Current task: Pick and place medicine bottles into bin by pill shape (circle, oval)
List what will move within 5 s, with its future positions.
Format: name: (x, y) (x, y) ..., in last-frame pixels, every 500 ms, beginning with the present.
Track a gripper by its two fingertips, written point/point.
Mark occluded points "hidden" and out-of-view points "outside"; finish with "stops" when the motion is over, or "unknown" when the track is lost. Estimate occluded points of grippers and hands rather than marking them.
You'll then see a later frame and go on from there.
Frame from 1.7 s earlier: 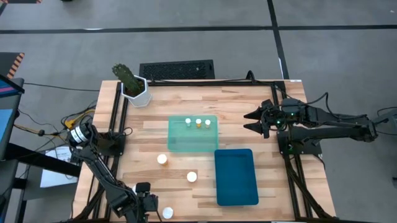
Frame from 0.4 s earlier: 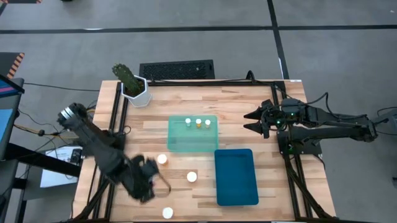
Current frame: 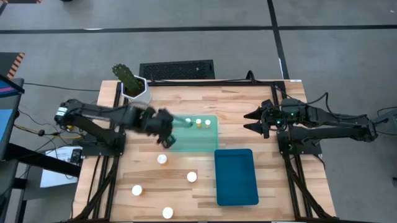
robot's left gripper: (168, 127)/(170, 131) (178, 116)/(180, 120) (177, 121)/(178, 125) (178, 122)/(180, 126) (179, 122)/(181, 128) (180, 119)/(183, 127) (177, 117)/(180, 126) (189, 141)/(190, 152) (196, 163)/(195, 178) (198, 168)/(197, 183) (194, 169)/(194, 183)
robot's right gripper: (243, 126)/(244, 117) (243, 126)/(244, 117) (243, 126)/(244, 117) (243, 126)/(244, 118) (243, 126)/(244, 118) (243, 126)/(244, 118) (243, 126)/(244, 118) (244, 127)/(245, 118) (244, 132)/(245, 122) stops

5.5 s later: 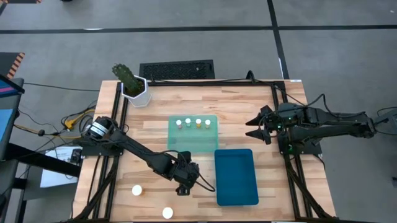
orange pill bottle with white cap: hidden hidden hidden (235, 149) (239, 158) hidden hidden hidden (235, 158) stops
robot's left gripper: (193, 170)/(193, 181) (194, 172)/(195, 182) (211, 156)/(212, 167) (228, 139)/(230, 150) (239, 152)/(239, 162) (239, 157)/(238, 167) (237, 152)/(236, 161) (237, 152)/(236, 162) (237, 152)/(236, 162) (239, 150)/(238, 160) (209, 153)/(208, 164)

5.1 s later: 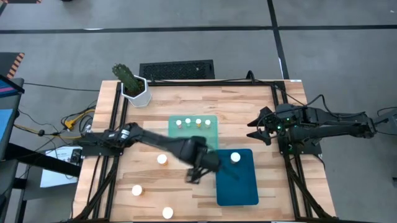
orange pill bottle with white cap: (163, 160) (163, 160) (163, 160) hidden hidden hidden hidden (180, 166) (205, 154) (223, 154) (223, 156)
robot's left gripper: (201, 155)/(198, 169) (164, 158)/(167, 176) (156, 151)/(162, 166) (162, 149)/(166, 164) (162, 151)/(166, 165) (162, 155)/(164, 165) (162, 157)/(164, 165) (177, 161)/(179, 170) (201, 147)/(203, 157) (220, 147)/(222, 157) (221, 152)/(222, 161)

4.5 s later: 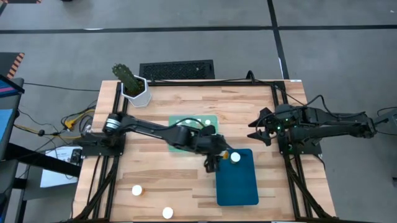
robot's left gripper: (220, 147)/(222, 157) (221, 152)/(222, 161) (222, 151)/(223, 160) (223, 151)/(223, 160) (225, 153)/(225, 162) (222, 153)/(221, 162) (224, 153)/(223, 163) (226, 153)/(225, 163) (222, 149)/(222, 162) (190, 167)/(190, 182) (151, 185)/(156, 201)

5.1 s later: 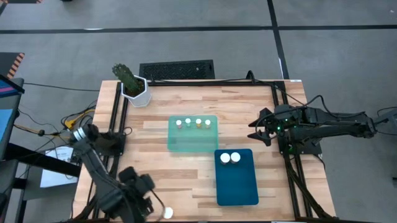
orange pill bottle with white cap: hidden (138, 190) (138, 190) (138, 190) (140, 189) (160, 182) (192, 164) (221, 152) (237, 160) (236, 169) hidden
robot's left gripper: (143, 183)/(149, 197) (134, 184)/(141, 195) (134, 184)/(140, 195) (135, 186)/(140, 196) (138, 186)/(142, 194) (156, 182)/(160, 190) (192, 154)/(196, 163) (218, 147)/(221, 156) (235, 155)/(237, 165) (234, 163)/(235, 173) (235, 162)/(235, 171)

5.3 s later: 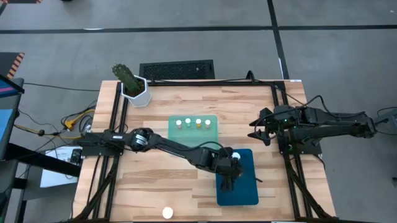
robot's left gripper: (235, 167)/(235, 176) (234, 167)/(234, 176) (232, 166)/(232, 175) (233, 166)/(233, 176) (233, 164)/(233, 176) (224, 160)/(225, 172) (196, 183)/(196, 198) (168, 209)/outside (167, 208)/outside (169, 203)/(171, 219) (168, 206)/(169, 219)

